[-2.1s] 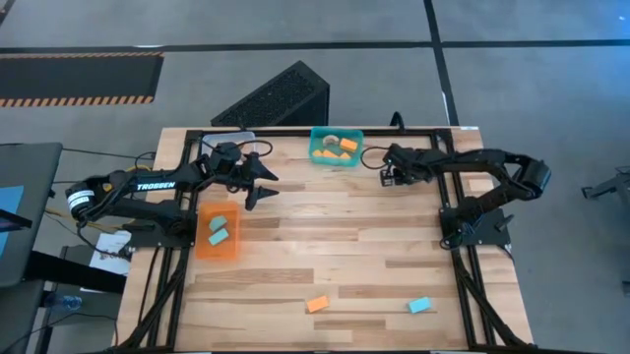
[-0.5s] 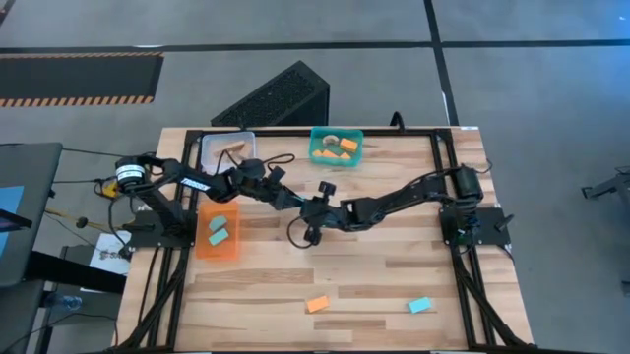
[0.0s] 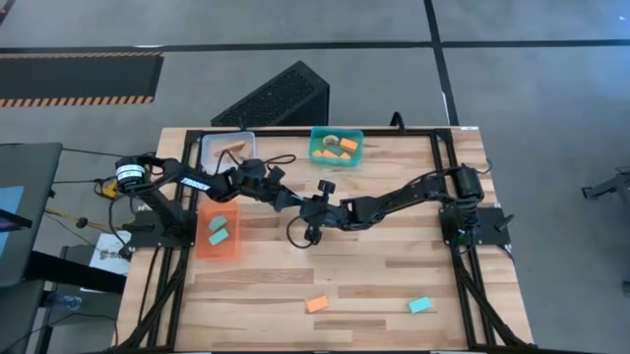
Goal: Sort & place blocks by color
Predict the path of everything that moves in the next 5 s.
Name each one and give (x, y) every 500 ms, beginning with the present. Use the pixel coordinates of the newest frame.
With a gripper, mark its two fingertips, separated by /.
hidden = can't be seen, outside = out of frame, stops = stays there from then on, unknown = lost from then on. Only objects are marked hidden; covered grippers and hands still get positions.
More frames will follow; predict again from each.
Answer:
small light blue block: (297, 200) (286, 190) (239, 207) (230, 216) hidden hidden hidden hidden hidden (229, 218) (229, 218)
robot's left gripper: (303, 202)/(304, 203) (295, 191)/(295, 192) (230, 209)/(231, 210) (225, 216)/(226, 218) (231, 205)/(237, 215) (261, 207)/(261, 221) (275, 215)/(272, 230) (277, 212)/(274, 227) (277, 210)/(274, 224) (276, 212)/(273, 226) (272, 194)/(274, 207)
robot's right gripper: (302, 207)/(304, 201) (307, 216)/(311, 199) (321, 211)/(327, 193) (330, 221)/(337, 203) (350, 269)/(361, 254) (379, 304)/(397, 297) (409, 314)/(429, 309) (410, 311)/(431, 303) (409, 309)/(431, 300) (405, 309)/(422, 302) (346, 275)/(357, 261)

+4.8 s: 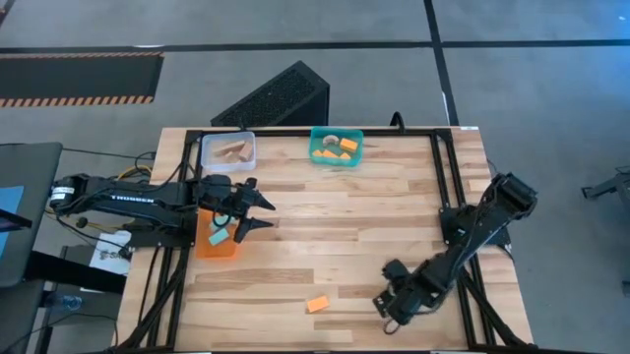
light blue rectangular block: hidden (287, 236) (233, 223) (224, 226) (222, 229) (229, 244) stops
robot's left gripper: (275, 210)/(273, 224) (259, 166)/(266, 175) (243, 147)/(252, 153) (241, 146)/(251, 153) (243, 147)/(252, 154) (243, 147)/(252, 154) (250, 152)/(257, 160) (257, 158)/(263, 168) stops
robot's right gripper: (385, 301)/(399, 292) (284, 247)/(288, 228) (228, 234)/(229, 215) (219, 239)/(221, 221) (219, 240)/(221, 220) (221, 241)/(223, 217) (262, 268)/(263, 241) (306, 321)/(302, 292) (321, 318)/(319, 291) (321, 316)/(318, 292) (319, 302)/(318, 295)

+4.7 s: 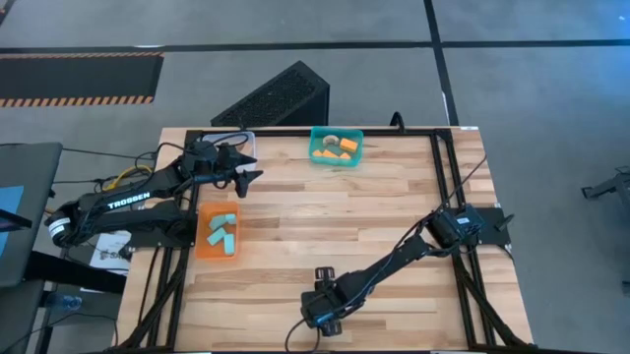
orange rectangular block: hidden hidden (341, 182) (341, 162) (344, 146) (344, 150) stops
robot's left gripper: (257, 161)/(263, 171) (257, 162)/(263, 172) (259, 164)/(264, 175) (264, 160)/(268, 172) (264, 158)/(268, 170) (263, 157)/(268, 169) (263, 158)/(266, 171) (247, 156)/(249, 169) (243, 148)/(246, 156) (236, 140)/(242, 144) (231, 139)/(238, 142)
robot's right gripper: (320, 312)/(319, 295) (319, 283)/(318, 275) (339, 201)/(339, 193) (338, 161)/(338, 154) (344, 151)/(345, 145) (347, 151)/(351, 136) (358, 157)/(362, 140) (367, 179)/(370, 161) (368, 182)/(371, 163) (359, 151)/(368, 139) (336, 136)/(346, 126)

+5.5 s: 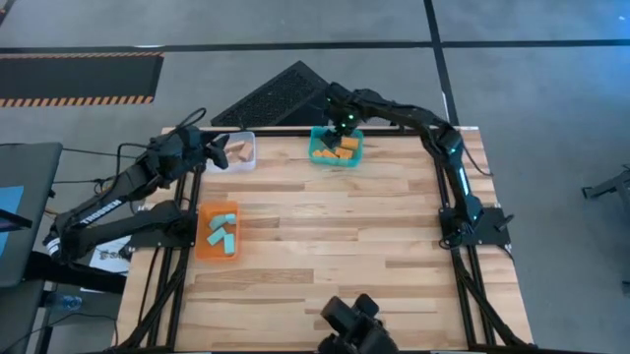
wooden arch block: (331, 140) (330, 140) (329, 140) (318, 123) (286, 129) (280, 133) (282, 137) (284, 143) (285, 147) hidden (232, 155)
robot's left gripper: (220, 132)/(228, 136) (223, 135)/(230, 138) (223, 135)/(230, 138) (225, 137)/(232, 140) (256, 148)/(258, 143) (267, 140)/(269, 134) (279, 138)/(282, 132) (287, 147)/(291, 142) (288, 145)/(289, 144) (248, 144)/(252, 144) (218, 153)/(226, 154)
robot's right gripper: (329, 143)/(340, 134) (331, 147)/(341, 138) (333, 145)/(336, 142) (329, 128)/(331, 126) (285, 127)/(286, 125) (285, 132)/(286, 129) (289, 137)/(290, 134) (291, 141)/(291, 138) (288, 145)/(289, 140) (308, 138)/(310, 125) (316, 134)/(319, 122)

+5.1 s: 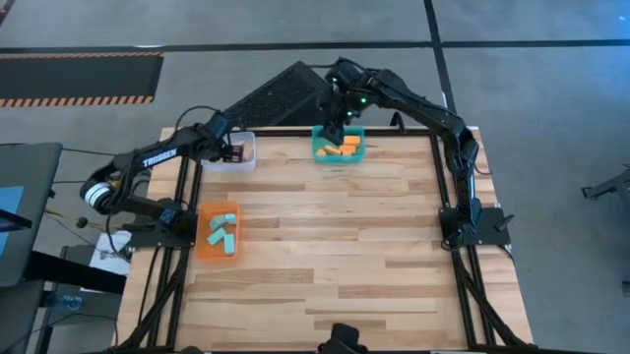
robot's left gripper: (217, 154)/(227, 155) (228, 147)/(241, 149) (278, 142)/(281, 148) (281, 154)/(281, 154) (279, 173)/(279, 173) (268, 178)/(268, 178) (260, 184)/(260, 184) (248, 188)/(248, 188) (245, 188)/(245, 188) (247, 194)/(247, 194) (247, 194)/(247, 194)
robot's right gripper: (318, 136)/(321, 124) (331, 152)/(331, 142) (337, 160)/(337, 152) (353, 190)/(352, 185) (371, 186)/(370, 185) (373, 179)/(373, 179) (372, 195)/(372, 194) (385, 192)/(385, 192) (393, 190)/(393, 190) stops

